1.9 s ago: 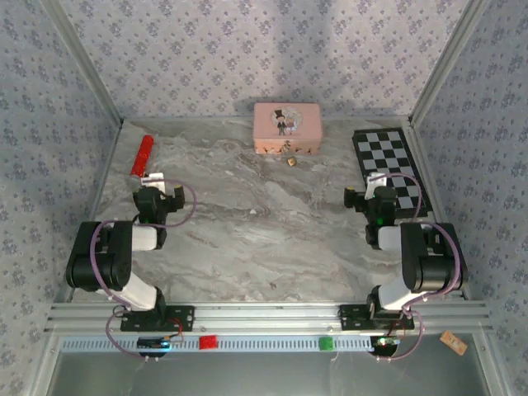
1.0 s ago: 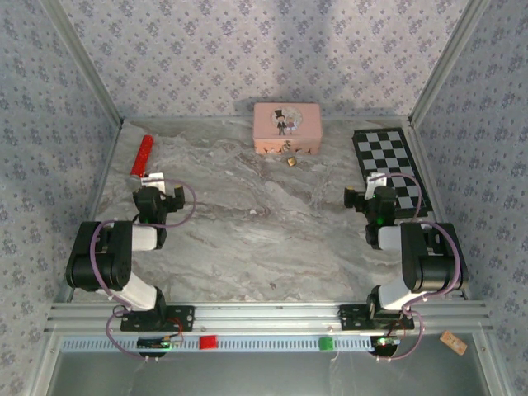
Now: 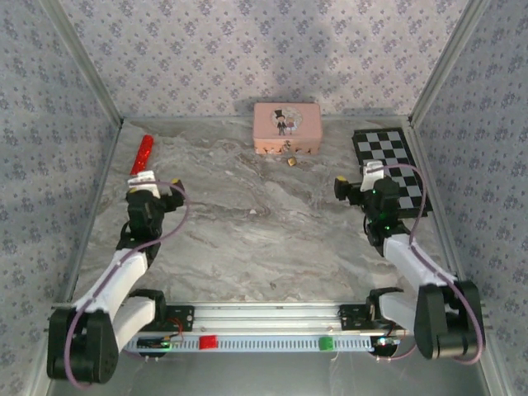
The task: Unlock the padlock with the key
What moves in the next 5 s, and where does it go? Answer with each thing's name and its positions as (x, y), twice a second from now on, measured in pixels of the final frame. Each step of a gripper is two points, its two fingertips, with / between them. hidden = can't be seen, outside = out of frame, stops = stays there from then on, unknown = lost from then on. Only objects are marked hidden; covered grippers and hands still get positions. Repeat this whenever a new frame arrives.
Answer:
robot's left gripper: (143, 188)/(173, 181) (142, 217)/(165, 200) (160, 226)/(183, 214) stops
robot's right gripper: (341, 177)/(370, 175) (338, 186)/(362, 194) (289, 239)/(315, 234) (263, 281)/(280, 267) (270, 302)/(277, 286) (282, 291)/(285, 277) (273, 296)/(279, 281) (264, 283)/(275, 275) (265, 285)/(273, 280) (269, 288)/(277, 284) (273, 290)/(281, 286)

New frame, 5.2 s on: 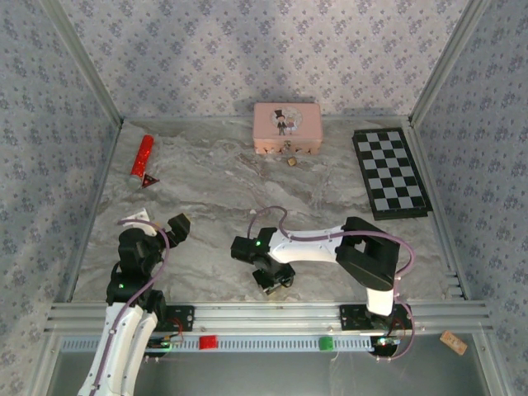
small key: hidden hidden hidden hidden (274, 204) (268, 207) (261, 211) hidden hidden hidden (264, 208)
robot's left gripper: (160, 225)/(183, 215) (160, 225)/(183, 215) (161, 224)/(184, 215) (201, 219)/(223, 219) (225, 205)/(243, 212) (251, 208)/(261, 223) (258, 208)/(263, 220) (260, 207)/(263, 216) (259, 209)/(260, 212) (257, 209)/(258, 210) (261, 206)/(261, 206)
robot's right gripper: (274, 290)/(281, 286) (277, 286)/(279, 285) (274, 273)/(274, 273) (273, 229)/(274, 229) (277, 202)/(277, 202) (269, 207)/(269, 207) (263, 211)/(263, 211) (258, 213)/(258, 213) (258, 211)/(258, 211) (261, 209)/(261, 209) (290, 208)/(312, 194)

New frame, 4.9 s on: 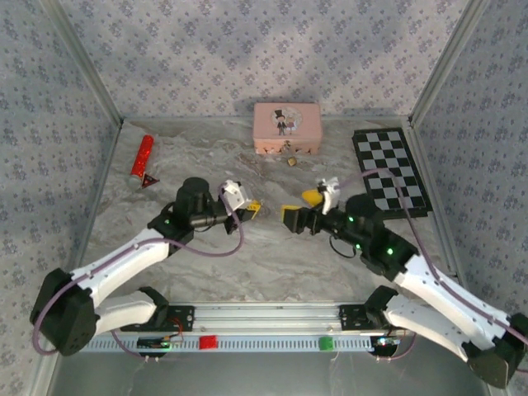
small key: (262, 204) (269, 226) hidden hidden hidden hidden hidden hidden hidden hidden (287, 215)
robot's left gripper: (259, 206)/(259, 206) (266, 227)/(266, 227) (266, 226)/(266, 226) (267, 231)/(267, 232) (269, 231)/(269, 232) (269, 231)/(269, 231) (269, 234)/(269, 235) (269, 235)/(269, 235) (269, 236)/(268, 236) (269, 233)/(268, 239) (258, 192)/(262, 204)
robot's right gripper: (282, 207)/(302, 196) (283, 234)/(299, 211) (283, 242)/(292, 223) (280, 244)/(282, 230) (277, 243)/(279, 233) (277, 242)/(279, 231) (276, 241)/(278, 233) (277, 239)/(278, 234) (277, 237)/(278, 234) (277, 236)/(277, 235) (288, 219)/(288, 219)

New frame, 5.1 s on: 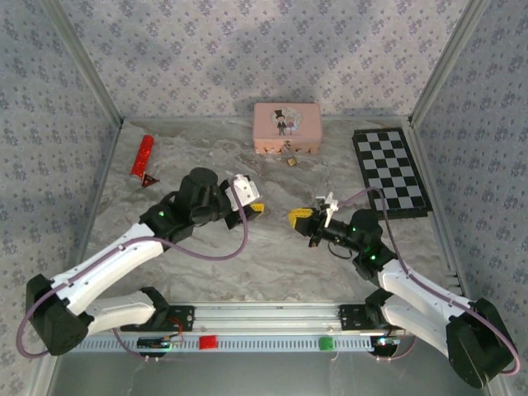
small key: (287, 215) (277, 210) (274, 210) (274, 211) (278, 200) hidden hidden (277, 238) stops
robot's left gripper: (257, 193)/(263, 205) (267, 201)/(271, 211) (273, 212)/(274, 220) (274, 216)/(274, 217) (273, 208)/(273, 209) (272, 230)/(272, 231) (269, 239)/(269, 239) stops
robot's right gripper: (289, 215)/(289, 215) (281, 211)/(281, 211) (278, 210)/(278, 210) (277, 212)/(277, 212) (284, 227)/(295, 206) (290, 238)/(295, 224) (282, 247)/(284, 232) (276, 244)/(276, 237) stops

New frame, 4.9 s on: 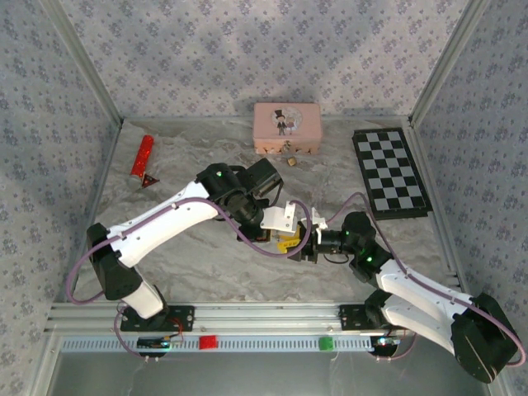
small key: (276, 236) (277, 238) (276, 238) (276, 238) (276, 238) (276, 238) (276, 236) (287, 221) (304, 203) (313, 201) (319, 201)
robot's left gripper: (268, 237)/(268, 238) (270, 239)/(269, 239) (269, 240)/(269, 240) (269, 239)/(269, 240) (269, 240)/(269, 240) (270, 239)/(270, 239) (269, 239)/(269, 239) (262, 204)/(265, 221) (229, 155)/(246, 164) (236, 149)/(253, 148) (272, 155)/(285, 152)
robot's right gripper: (277, 245)/(277, 236) (277, 243)/(277, 239) (276, 241)/(277, 240) (276, 243)/(277, 235) (276, 240)/(276, 237) (276, 242)/(276, 238) (276, 241)/(276, 241) (288, 223)/(288, 223) (310, 204)/(310, 204) (317, 204)/(317, 204) (323, 206)/(323, 206)

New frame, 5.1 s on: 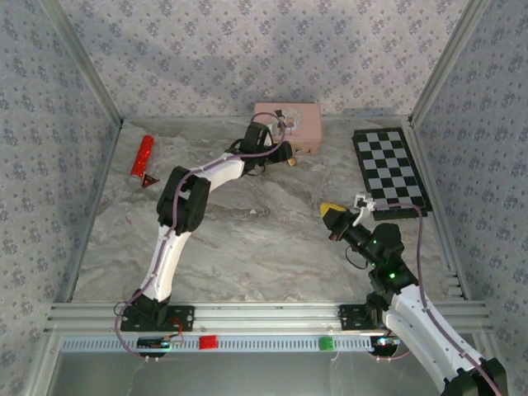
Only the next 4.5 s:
small key: (320, 201) (323, 201) (325, 201) (323, 204) (313, 210) (301, 215) stops
pink tin box: (287, 128) (287, 128) (287, 128) (282, 133) (251, 156) (237, 181) stops
brass padlock: (291, 162) (291, 162) (293, 162) (289, 167) (260, 192) (255, 219) (261, 215) (266, 211) stops
robot's left gripper: (276, 154)/(289, 151) (287, 154)/(298, 151) (292, 154)/(297, 153) (287, 160)/(288, 160) (254, 186)/(255, 185) (254, 212)/(256, 212) (258, 216)/(262, 214) (254, 218)/(263, 213) (255, 216)/(265, 211) (261, 213)/(267, 210)
robot's right gripper: (323, 206)/(323, 206) (325, 207)/(325, 207) (326, 207)/(326, 207) (325, 209)/(326, 209) (314, 213)/(314, 213) (305, 218)/(305, 218) stops

